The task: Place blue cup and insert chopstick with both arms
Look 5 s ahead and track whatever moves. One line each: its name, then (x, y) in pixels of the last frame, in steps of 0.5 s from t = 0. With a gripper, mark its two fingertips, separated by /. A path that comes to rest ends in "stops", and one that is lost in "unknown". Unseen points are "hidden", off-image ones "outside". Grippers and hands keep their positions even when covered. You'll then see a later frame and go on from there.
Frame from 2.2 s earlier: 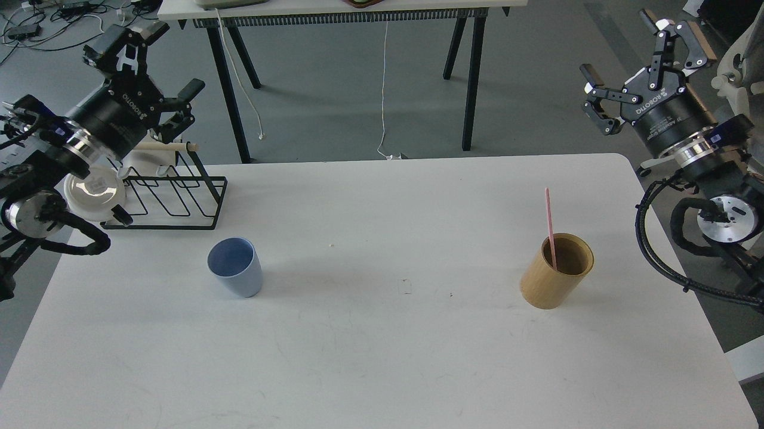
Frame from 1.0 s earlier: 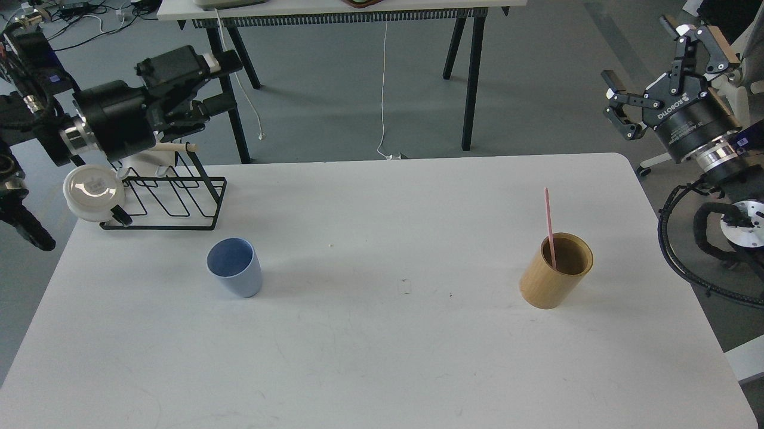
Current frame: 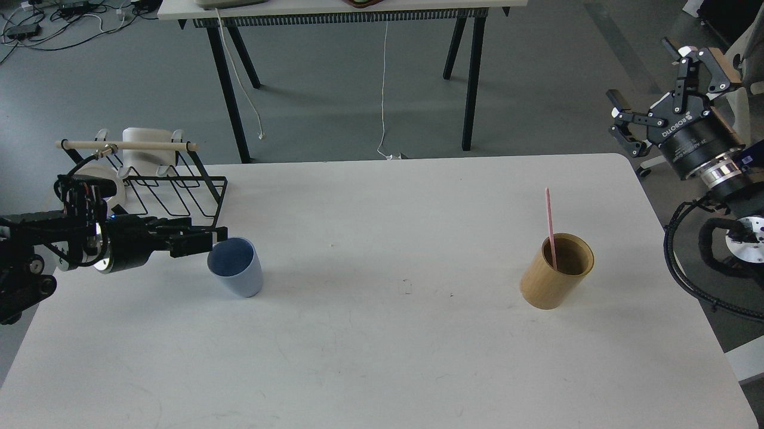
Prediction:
blue cup: (235, 267) (235, 267) (233, 260) (262, 241) (359, 202) (372, 246) (363, 250) (359, 261) (362, 269) (366, 269) (369, 268)
robot's left gripper: (220, 235)/(186, 226) (221, 249)/(187, 243) (211, 252)/(204, 250) (208, 234)/(208, 234) (338, 186)/(337, 186) (360, 224)/(360, 224) (349, 227)/(349, 226) (350, 240)/(349, 238) (356, 251)/(351, 245) (364, 254)/(348, 234) (368, 166)/(342, 165)
robot's right gripper: (667, 38)/(614, 87) (669, 45)/(617, 93) (669, 49)/(617, 97) (678, 52)/(626, 99) outside/(730, 90) outside outside/(762, 118) outside/(760, 120) outside/(760, 120) outside/(758, 122) outside/(725, 110)

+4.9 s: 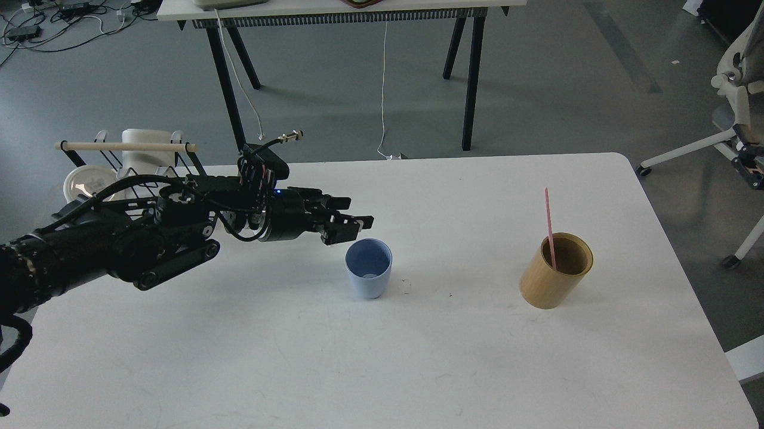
pink chopstick: (552, 241) (552, 241) (552, 241) (552, 241) (551, 241) (550, 241) (557, 229) (572, 170) (499, 159) (397, 185) (372, 204)
robot's left gripper: (368, 210)/(342, 194) (361, 106)/(345, 129) (334, 55)/(335, 96) (333, 68)/(334, 108) (332, 73)/(333, 113) (327, 81)/(328, 120) (327, 81)/(328, 120) (324, 81)/(324, 120) (262, 96)/(264, 134) (261, 102)/(262, 140) (262, 105)/(263, 142)
robot's right gripper: outside/(741, 118) (678, 77)/(663, 122) (602, 174)/(634, 173) (564, 206)/(590, 199) (527, 207)/(543, 202) (524, 202)/(530, 200) (551, 196)/(552, 196) (574, 113)/(575, 113) (450, 85)/(450, 85) (370, 134)/(370, 134) (354, 151)/(355, 151)

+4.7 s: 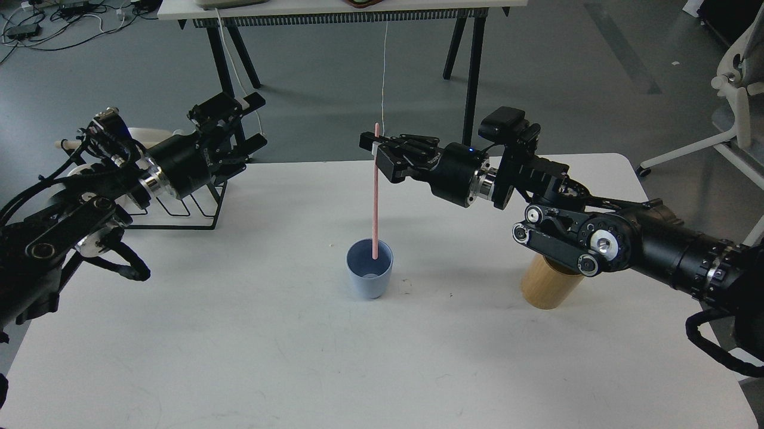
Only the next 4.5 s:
pink chopstick: (376, 191) (368, 214) (365, 228) stops
robot's left gripper: (261, 103)/(263, 141) (262, 105)/(263, 142) (263, 106)/(265, 143) (265, 104)/(266, 142) (205, 65)/(221, 109) (180, 55)/(207, 101) (183, 59)/(209, 105) stops
robot's right gripper: (363, 140)/(363, 140) (347, 160)/(357, 155) (341, 160)/(368, 148) (433, 28)/(452, 45) (555, 29)/(524, 82) (558, 44)/(526, 95) (555, 46)/(523, 97) (565, 42)/(533, 91) (556, 42)/(524, 91) unknown

